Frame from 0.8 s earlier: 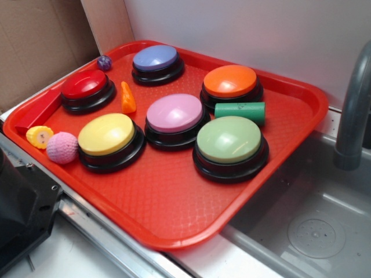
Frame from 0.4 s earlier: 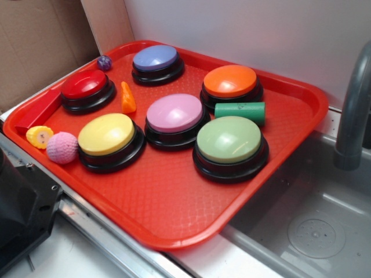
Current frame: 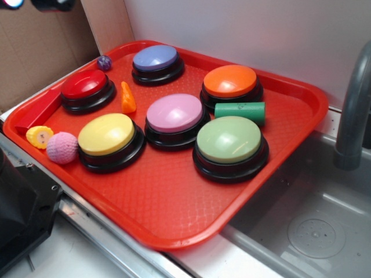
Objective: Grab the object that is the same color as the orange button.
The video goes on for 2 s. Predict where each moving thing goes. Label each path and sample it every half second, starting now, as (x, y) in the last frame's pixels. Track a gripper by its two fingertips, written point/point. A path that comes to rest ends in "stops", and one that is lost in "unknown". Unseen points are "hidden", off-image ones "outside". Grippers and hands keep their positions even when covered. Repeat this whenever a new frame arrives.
robot's right gripper: (19, 11)/(57, 13) (62, 44)/(112, 38) (104, 82)/(148, 72) (116, 116)/(156, 107) (125, 117)/(153, 110)

